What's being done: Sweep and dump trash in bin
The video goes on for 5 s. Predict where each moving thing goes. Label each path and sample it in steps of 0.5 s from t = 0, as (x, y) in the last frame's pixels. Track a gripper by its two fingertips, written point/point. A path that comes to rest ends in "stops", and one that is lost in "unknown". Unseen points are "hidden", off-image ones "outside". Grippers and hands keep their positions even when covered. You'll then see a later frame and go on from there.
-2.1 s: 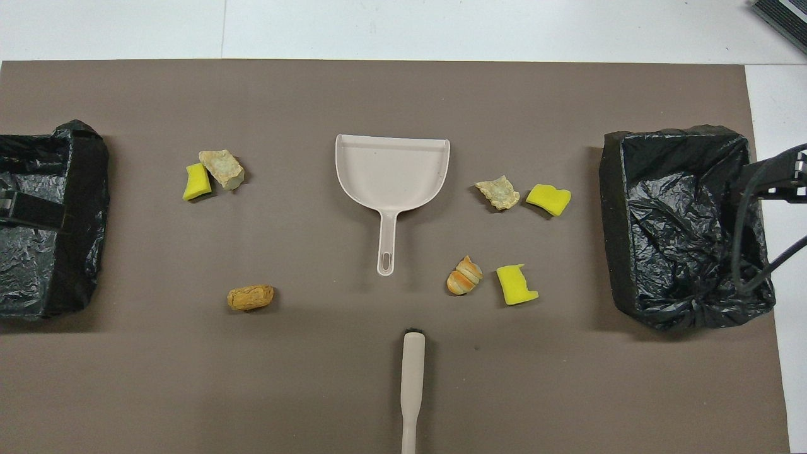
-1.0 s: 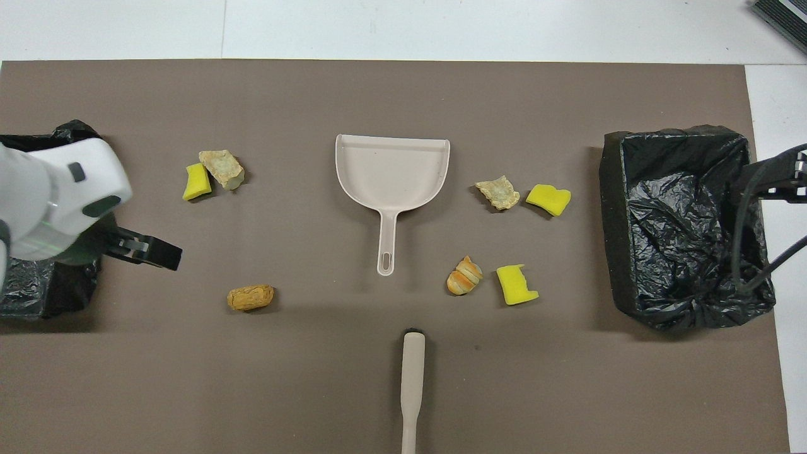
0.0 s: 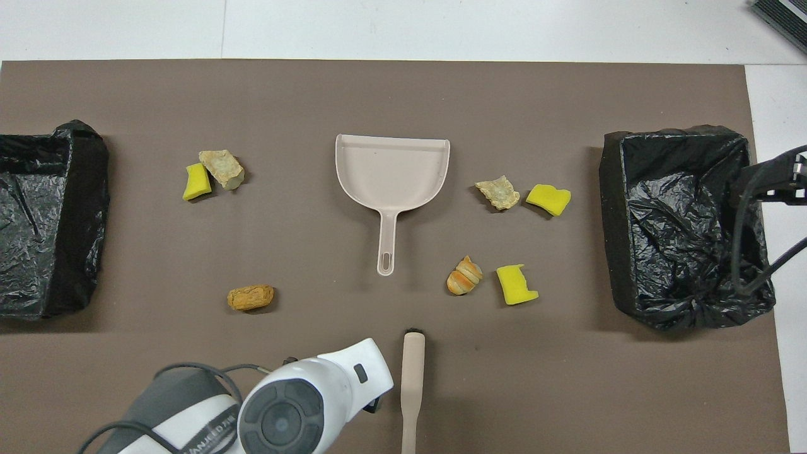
beige dustpan: (391, 184) (391, 184) (391, 184) (391, 184) (391, 184) (392, 184) (391, 183) (366, 172) (367, 182) (383, 213) (388, 250)
beige hand brush: (411, 399) (411, 399) (411, 399) (411, 399) (412, 397) (400, 391) (378, 380) (336, 350) (271, 306) (199, 260) (155, 217)
robot's left gripper: (364, 386)/(314, 368) (412, 436)/(362, 419) (424, 443)/(378, 427) (422, 444)/(387, 433) (417, 446)/(384, 436) (406, 443)/(393, 439) (380, 430)/(366, 428) (340, 393)/(326, 391) (271, 335)/(257, 333) (195, 291)/(180, 288) (139, 239)/(126, 236)
robot's right gripper: outside/(738, 198) (791, 223)/(713, 209) (629, 208)/(557, 196) (457, 218)/(401, 206) (413, 242)/(366, 233) (404, 245)/(371, 238) (392, 239)/(376, 237) (396, 235)/(379, 240) (433, 213)/(422, 226) (455, 217)/(452, 234) (453, 241)/(454, 257)

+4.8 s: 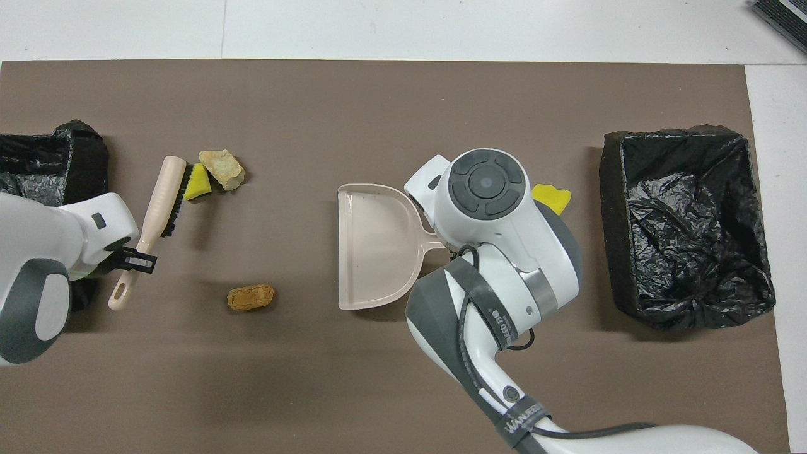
beige dustpan: (388, 245) (388, 260) (384, 259) (382, 258) (383, 258) (379, 258) (367, 258) (359, 257) (362, 257) (371, 255) (382, 247)
beige hand brush: (151, 228) (163, 195) (219, 225) (272, 253) (288, 267) (258, 279) (239, 311) (242, 330) (283, 324) (323, 314) (329, 304)
yellow sponge piece: (197, 183) (203, 183) (257, 224) (315, 256) (355, 273) (355, 275) (344, 274) (337, 274) (347, 275) (375, 279) (393, 273)
pale beige rough chunk: (223, 168) (233, 168) (290, 201) (340, 219) (363, 224) (355, 228) (342, 227) (334, 226) (337, 225) (346, 225) (357, 217)
orange-brown oblong nugget: (251, 298) (251, 298) (251, 298) (251, 298) (251, 298) (251, 298) (251, 298) (266, 295) (308, 284) (350, 272) (349, 279)
robot's left gripper: (145, 258)/(131, 254) (151, 223)/(140, 216) (191, 252)/(183, 243) (246, 284)/(238, 274) (272, 293)/(262, 285) (247, 306)/(232, 306) (230, 333)/(217, 341) (258, 354)/(245, 359) (287, 352)/(274, 355) (323, 335)/(310, 337) (345, 325)/(331, 327)
robot's right gripper: (456, 232)/(457, 249) (450, 242)/(451, 259) (444, 247)/(443, 264) (445, 247)/(445, 264) (445, 246)/(444, 263) (445, 237)/(446, 253) (426, 238)/(427, 255) (425, 239)/(427, 256) (428, 238)/(430, 255) (432, 236)/(435, 252) (437, 234)/(439, 251)

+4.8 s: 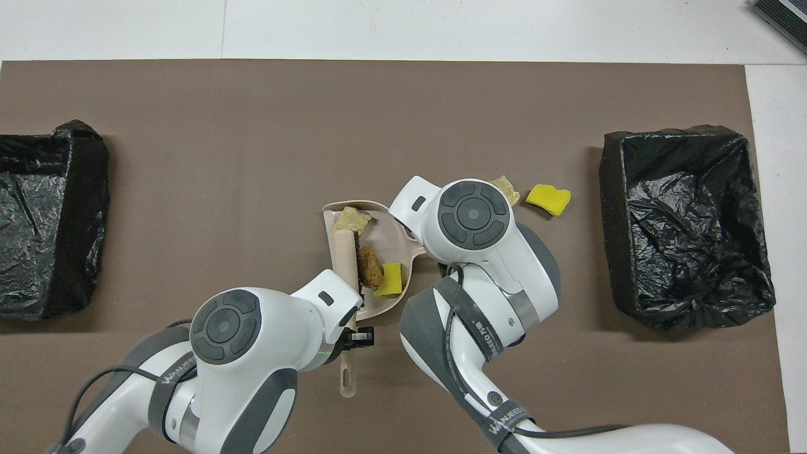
beige dustpan: (377, 253) (392, 235) (392, 230) (381, 251) (371, 268) (368, 271) (368, 270) (369, 269) (373, 263) (379, 253) (395, 237)
beige hand brush: (347, 309) (294, 294) (252, 298) (228, 343) (251, 368) (290, 351) (301, 328) (306, 321) (317, 375) (328, 394) (333, 396)
yellow sponge piece: (388, 279) (404, 262) (406, 257) (397, 278) (387, 293) (385, 295) (385, 294) (387, 291) (390, 286) (395, 277) (410, 262)
pale beige rough chunk: (352, 223) (367, 205) (366, 201) (356, 225) (344, 243) (342, 246) (343, 245) (345, 242) (349, 237) (354, 225) (369, 208)
orange-brown oblong nugget: (369, 266) (308, 305) (265, 337) (263, 337) (266, 336) (305, 317) (338, 297) (361, 280) (364, 274) (369, 264) (384, 249)
robot's left gripper: (357, 339)/(344, 340) (283, 297)/(269, 300) (264, 328)/(250, 331) (242, 353)/(230, 363) (270, 384)/(260, 395) (311, 375)/(300, 382) (346, 356)/(334, 359) (314, 342)/(301, 345) (327, 409)/(313, 411) (341, 439)/(328, 441) (345, 435)/(331, 437)
robot's right gripper: (439, 234)/(441, 250) (449, 223)/(451, 239) (468, 205)/(470, 222) (451, 227)/(454, 243) (434, 242)/(437, 258) (435, 243)/(438, 259) (435, 243)/(439, 259) (437, 242)/(440, 257) (440, 238)/(443, 253) (447, 230)/(450, 246) (466, 214)/(469, 231)

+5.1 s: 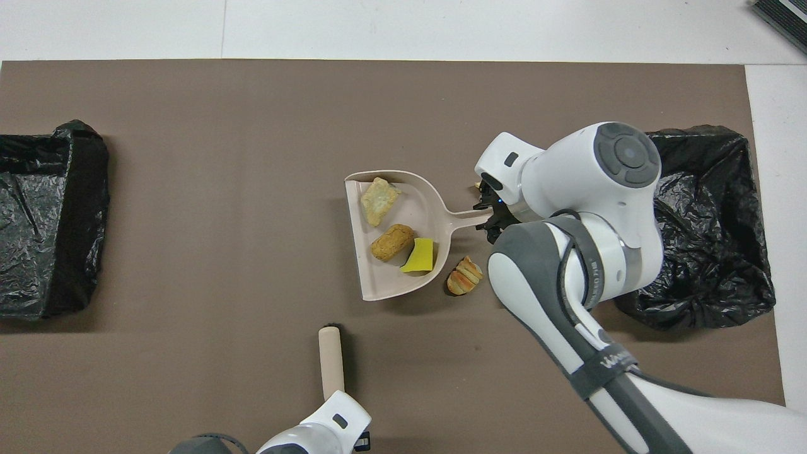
beige dustpan: (403, 231) (503, 200) (671, 198) (742, 212) (750, 213) (758, 213) (748, 194) (645, 157) (525, 137) (428, 138) (361, 169)
yellow sponge piece: (419, 256) (516, 229) (671, 231) (734, 245) (700, 243) (670, 232) stops
pale beige rough chunk: (378, 201) (477, 167) (640, 165) (707, 179) (686, 179) (672, 180) (679, 188) hidden hidden (681, 189) (681, 189)
orange-brown oblong nugget: (392, 242) (487, 212) (646, 212) (706, 225) (668, 216) (640, 209) (644, 209) (644, 209) hidden hidden (644, 209)
robot's left gripper: (345, 435)/(331, 437) (352, 407)/(309, 416) (305, 330)/(255, 342) (234, 246)/(182, 256) (143, 211)/(81, 212) (122, 216)/(56, 216) (122, 216)/(56, 216) (97, 216)/(31, 219) (79, 216)/(12, 222) (94, 204)/(31, 211) (117, 196)/(54, 199)
robot's right gripper: (480, 208)/(483, 225) (595, 179)/(597, 198) (768, 192)/(767, 210) outside outside outside outside (748, 176)/(735, 197) (590, 175)/(572, 189) (452, 193)/(433, 197) (367, 229)/(349, 229)

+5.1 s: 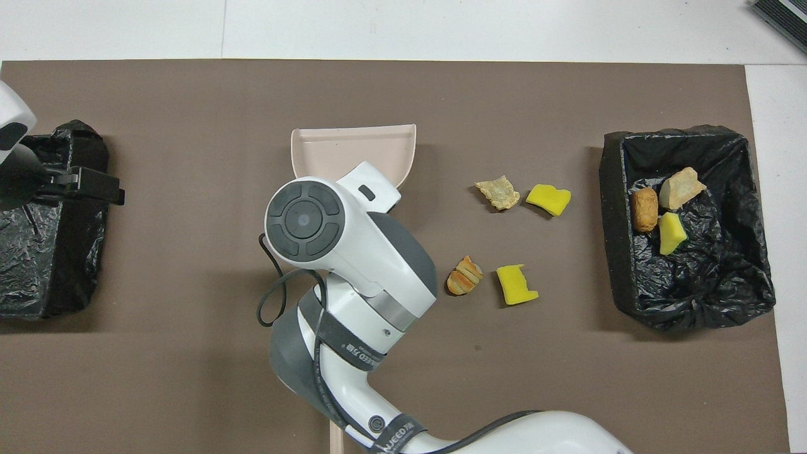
beige dustpan: (354, 174) (333, 193) (334, 199) (340, 198) (340, 198) (340, 198) (340, 198) (340, 198) (340, 198) (340, 198) (309, 171)
robot's left gripper: (117, 196)/(55, 198) (112, 197)/(48, 198) (102, 197)/(38, 198) (102, 196)/(38, 198) (103, 198)/(39, 198) (141, 196)/(82, 194) (296, 208)/(248, 205) (363, 246)/(317, 245) (357, 250)/(321, 250) (348, 259)/(332, 260) (317, 238)/(301, 237)
robot's right gripper: (361, 233)/(343, 233) (338, 247)/(321, 246) (338, 252)/(321, 250) (346, 251)/(329, 250) (373, 235)/(324, 231) (460, 184)/(403, 168) (556, 162)/(496, 145) (624, 185)/(558, 169) (637, 186)/(569, 174) (642, 201)/(571, 193) (654, 209)/(584, 200)

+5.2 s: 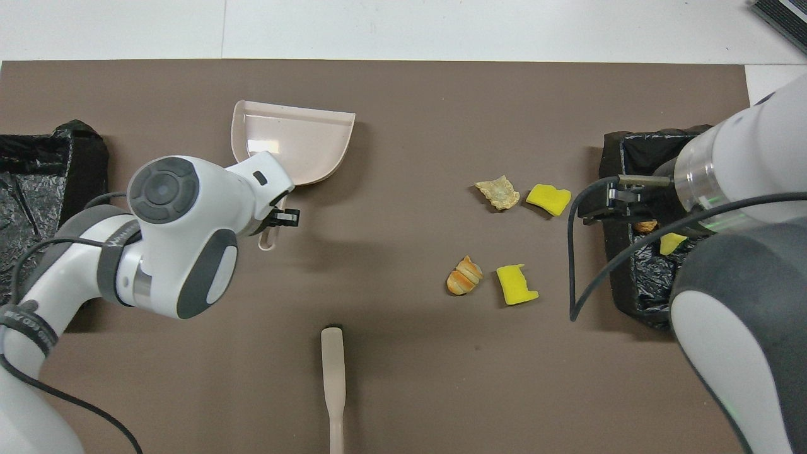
beige dustpan: (289, 154) (256, 159) (229, 173) (224, 204) (221, 218) (221, 218) (221, 218) (238, 216) (292, 221) (336, 241) (342, 248)
beige hand brush: (334, 396) (334, 396) (334, 396) (334, 396) (334, 396) (334, 395) (339, 380) (377, 332) (440, 295) (500, 286) (540, 286)
robot's left gripper: (282, 217)/(266, 215) (215, 191)/(201, 185) (157, 210)/(149, 198) (142, 224)/(140, 209) (135, 231)/(135, 215) (135, 231)/(134, 216) (135, 231)/(134, 216) (140, 230)/(139, 214) (212, 233)/(210, 218) (264, 264)/(262, 248) (267, 272)/(264, 257)
robot's right gripper: (659, 224)/(589, 217) (564, 293)/(493, 295) (443, 372)/(378, 373) (380, 423)/(323, 425) (357, 440)/(310, 442) (348, 451)/(313, 453) (344, 432)/(330, 433) (368, 374)/(354, 372) (436, 347)/(421, 344) (500, 338)/(486, 335) (554, 331)/(539, 331)

